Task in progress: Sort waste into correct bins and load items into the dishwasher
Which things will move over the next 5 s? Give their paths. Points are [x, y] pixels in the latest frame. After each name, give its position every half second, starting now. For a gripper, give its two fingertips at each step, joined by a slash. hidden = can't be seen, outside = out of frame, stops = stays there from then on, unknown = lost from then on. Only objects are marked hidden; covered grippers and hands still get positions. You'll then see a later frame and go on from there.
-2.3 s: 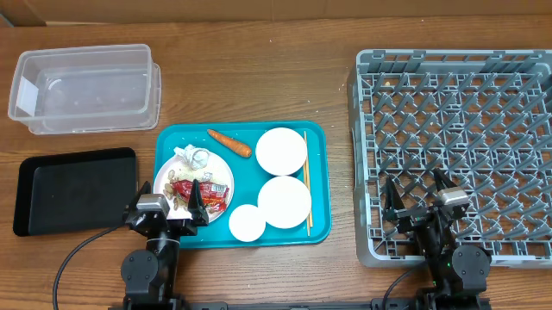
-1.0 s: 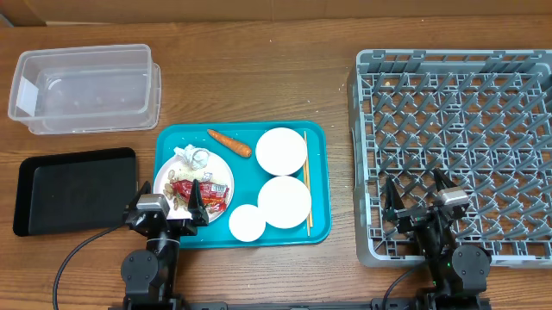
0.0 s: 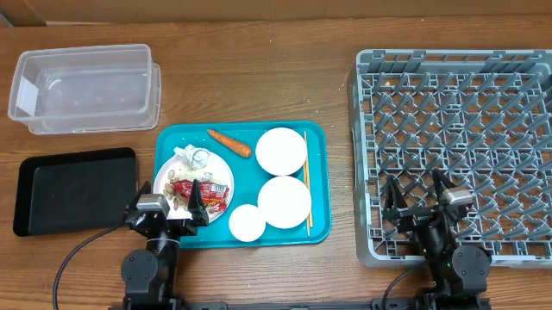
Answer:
crumpled white tissue: [192, 156] [192, 156] [192, 156] [192, 156] hidden [195, 157] hidden [122, 108] hidden [104, 108] [104, 108]
robot's left gripper: [150, 184]/[195, 181] [141, 183]/[189, 178] [142, 164]/[190, 156] [164, 153]/[204, 145] [178, 161]/[202, 156] [191, 161]/[192, 161] [161, 105]/[162, 105] [110, 78]/[114, 77] [141, 126]/[158, 120] [188, 182]/[210, 173] [201, 190]/[217, 174]
robot's right gripper: [390, 179]/[433, 172] [400, 172]/[443, 172] [399, 157]/[444, 164] [399, 157]/[444, 166] [400, 158]/[445, 167] [400, 158]/[445, 167] [400, 158]/[445, 167] [400, 159]/[445, 167] [400, 160]/[445, 168] stops

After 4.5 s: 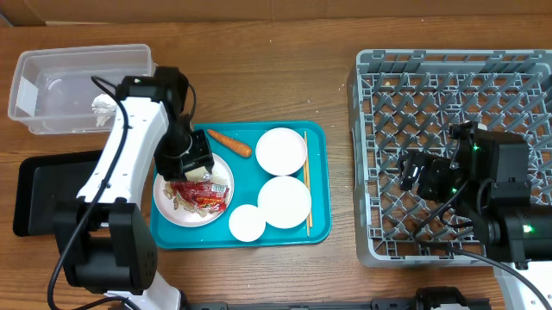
red snack wrapper: [201, 194] [201, 194] [202, 193] [203, 193] [204, 193] [204, 194] [199, 167] [174, 138] [136, 107] [111, 93] [119, 112]
robot's left gripper: [188, 182]/[210, 173] [201, 190]/[217, 174] [206, 188]/[214, 181] [205, 189]/[214, 182] [203, 192]/[213, 184] [207, 187]/[207, 187] [194, 163]/[194, 163] [181, 133]/[181, 133] [114, 87]/[114, 87] [88, 82]/[104, 64] [139, 128]/[161, 114]

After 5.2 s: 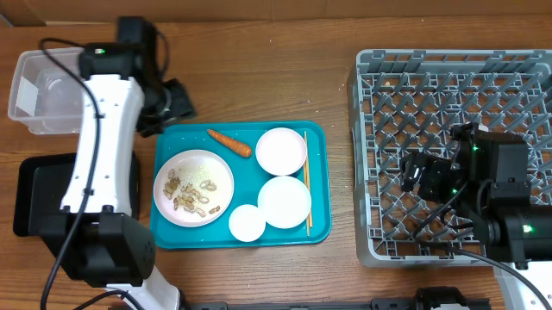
orange carrot: [230, 143] [230, 143] [230, 144] [230, 145] [223, 137] [179, 134] [116, 151] [110, 177] [107, 181] stops
robot's left gripper: [167, 129]/[194, 116] [209, 138]/[231, 123] [220, 141]/[238, 124] [233, 154]/[244, 144] [230, 148]/[236, 143] [177, 140]/[184, 134] [113, 155]/[120, 148] [109, 186]/[114, 178] [108, 192]/[120, 178] [119, 181]/[138, 165] [201, 185]/[223, 180]

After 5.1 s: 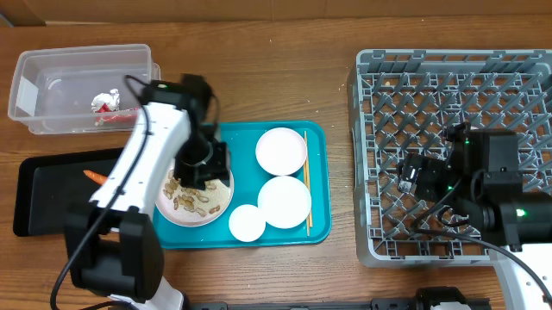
white cup: [247, 223] [247, 221] [249, 211] [265, 166] [329, 130] [331, 125] [340, 125] [353, 127] [351, 126] stops
robot's left gripper: [206, 190]/[229, 186] [220, 210]/[243, 212] [230, 217]/[230, 217] [255, 163]/[255, 163] [307, 133]/[307, 133] [310, 128]/[310, 128] [317, 128]/[317, 128] [333, 130]/[333, 130] [331, 129]/[332, 129] [331, 125]/[332, 124] [325, 127]/[332, 125]
robot's right gripper: [399, 169]/[444, 179] [398, 171]/[443, 181] [398, 171]/[443, 182] [399, 159]/[443, 169] [354, 130]/[382, 127] [375, 127]/[385, 117] [369, 135]/[371, 120] [365, 136]/[364, 122] stops

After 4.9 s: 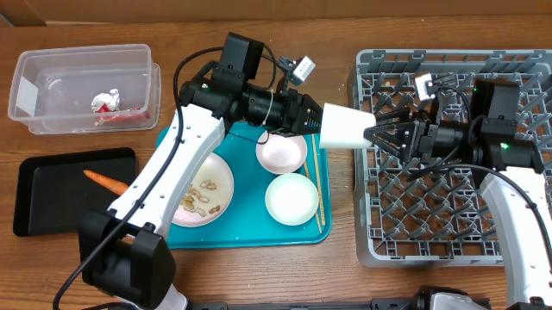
white cup: [348, 127] [347, 124] [374, 131] [447, 149] [492, 178] [516, 201] [519, 204] [522, 203] [520, 205] [512, 212] [513, 212]
robot's left gripper: [328, 127]/[334, 124] [314, 127]/[322, 124] [272, 131]/[282, 127] [237, 139]/[248, 135] [229, 139]/[240, 136] [228, 140]/[239, 137] [228, 141]/[239, 138] [228, 141]/[239, 138] [228, 141]/[239, 138] [228, 142]/[239, 138] [204, 152]/[222, 149]
robot's right gripper: [365, 134]/[365, 124] [363, 129]/[368, 121] [383, 125]/[400, 125] [456, 140]/[485, 151] [533, 166]/outside [523, 183]/[545, 206] [529, 186]/[550, 209] [532, 183]/outside [537, 182]/outside [529, 175]/outside [438, 129]/[466, 147]

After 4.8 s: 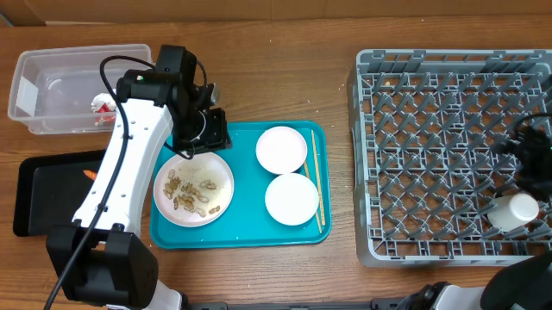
white bowl: [292, 199] [292, 199] [292, 199] [292, 199] [293, 200] [311, 163] [417, 77] hidden hidden hidden [510, 104]
robot's left gripper: [217, 148]/[230, 145] [190, 155]/[215, 151] stops
robot's right gripper: [491, 150]/[516, 179] [346, 146]/[376, 144] [313, 179]/[331, 177] [317, 193]/[327, 192] [317, 202]/[320, 201] [331, 177]/[331, 177] [465, 83]/[465, 83] outside outside [496, 115]/[525, 122] [415, 64]/[452, 70]

